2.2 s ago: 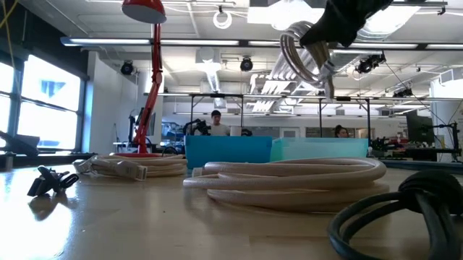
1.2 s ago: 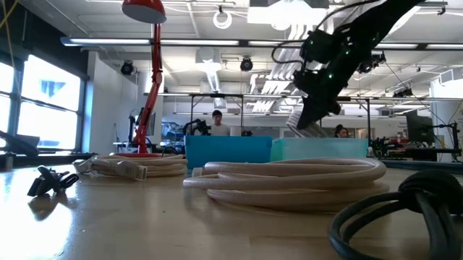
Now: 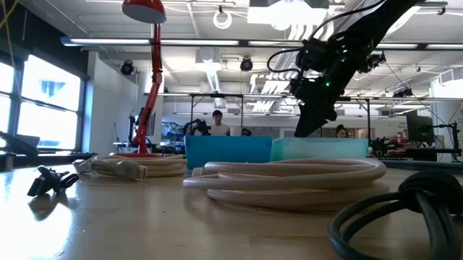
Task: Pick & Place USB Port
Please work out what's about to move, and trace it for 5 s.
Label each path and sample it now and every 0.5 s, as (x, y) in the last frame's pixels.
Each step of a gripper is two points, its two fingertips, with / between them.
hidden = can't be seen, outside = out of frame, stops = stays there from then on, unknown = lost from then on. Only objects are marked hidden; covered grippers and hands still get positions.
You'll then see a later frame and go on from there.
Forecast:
robot's left gripper: outside outside outside outside outside outside outside outside outside/(175, 6) (203, 25)/(171, 32) (107, 67)/(83, 66)
robot's right gripper: (295, 137)/(298, 138) (272, 105)/(274, 117) (258, 11)/(245, 34) outside outside outside outside outside outside outside outside

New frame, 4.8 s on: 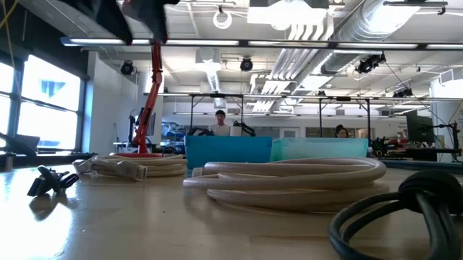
robot's left gripper: (164, 43)/(133, 44) (85, 88)/(70, 87) (29, 118)/(28, 118) (53, 112)/(53, 112) (78, 121)/(77, 121) (74, 123)/(74, 123) (88, 126)/(87, 126) (102, 122)/(102, 122) (105, 121)/(104, 121) (113, 125)/(88, 130) (120, 155)/(94, 159)
robot's right gripper: outside outside outside outside outside outside (318, 3)/(316, 5) (319, 5)/(318, 6) (322, 3)/(321, 3) (321, 3)/(321, 3) outside

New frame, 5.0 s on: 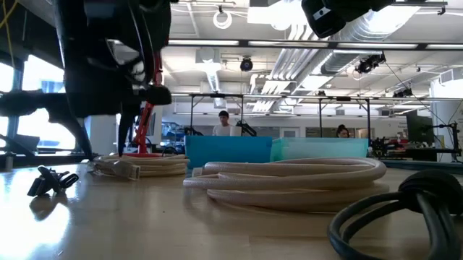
beige coiled cable: (138, 167) (149, 166) (156, 161) (161, 150) (185, 108) (209, 67) (229, 35) (237, 43) (255, 61) (279, 50) (303, 82)
robot's left gripper: (120, 155)/(94, 159) (133, 165)/(109, 170) (128, 174)/(121, 176) (135, 162)/(129, 165) (180, 70)/(174, 73) (201, 32)/(195, 34) (199, 32)/(193, 33) (198, 33)/(190, 35) (183, 46)/(173, 48) (179, 45)/(165, 46) (179, 45)/(164, 46)
robot's right gripper: outside outside outside (307, 28)/(298, 36) (305, 16)/(290, 24) (273, 17)/(264, 17) (261, 15)/(259, 15) (264, 36)/(264, 35) (279, 45)/(279, 45) (300, 33)/(301, 32) (318, 76)/(319, 76)

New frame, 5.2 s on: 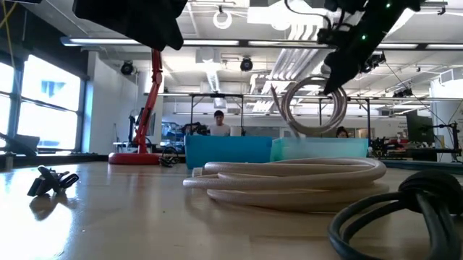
robot's left gripper: (178, 46)/(163, 47) (174, 51)/(159, 52) (169, 56)/(155, 57) (167, 59)/(152, 60) stops
robot's right gripper: (324, 94)/(324, 94) (324, 122)/(324, 122) (315, 123)/(321, 120) (308, 123)/(313, 121) (325, 97)/(315, 113) (329, 107)/(318, 118) (320, 163)/(310, 161) (321, 169)/(312, 168) (333, 172)/(325, 173) (339, 176)/(339, 176) (337, 175)/(337, 175)

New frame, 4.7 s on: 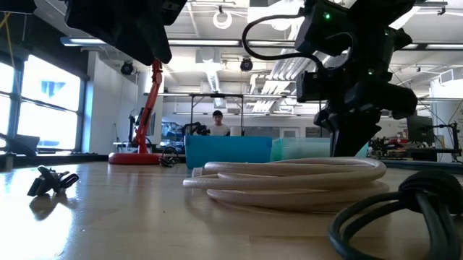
black bundled USB cable: hidden hidden (362, 174) (368, 174) (370, 172) (366, 162) (340, 118) (324, 66) (326, 24) (324, 7) (322, 2)
robot's left gripper: (167, 61)/(152, 62) (167, 61)/(152, 62) (167, 61)/(152, 62) (167, 61)/(152, 62) (167, 61)/(152, 62) (167, 61)/(153, 62) (168, 60)/(153, 62) (195, 50)/(187, 54) (208, 35)/(201, 40) outside outside
robot's right gripper: (337, 175)/(337, 175) (339, 176)/(339, 176) (354, 178)/(354, 178) (360, 179)/(359, 179) (376, 200)/(369, 200) (362, 201)/(361, 201) (340, 152)/(340, 152) (316, 66)/(316, 66) (322, 30)/(322, 30) outside outside

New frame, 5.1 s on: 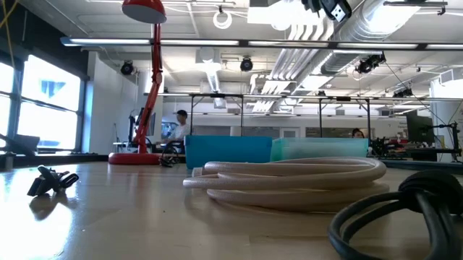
black bundled USB cable: (322, 1) (318, 2) (314, 5) (303, 14) (286, 36) (260, 77) (235, 118) hidden hidden hidden hidden
robot's left gripper: outside outside outside outside (252, 30)/(251, 31) (232, 75)/(232, 75) (224, 103)/(223, 107) (212, 108)/(209, 116) (176, 123)/(164, 128) (171, 129)/(157, 133) (162, 147)/(149, 149)
robot's right gripper: outside outside outside outside (286, 21)/(282, 24) (284, 31)/(286, 30) (289, 38)/(288, 37) (291, 41)/(290, 41) (292, 42)/(290, 43) stops

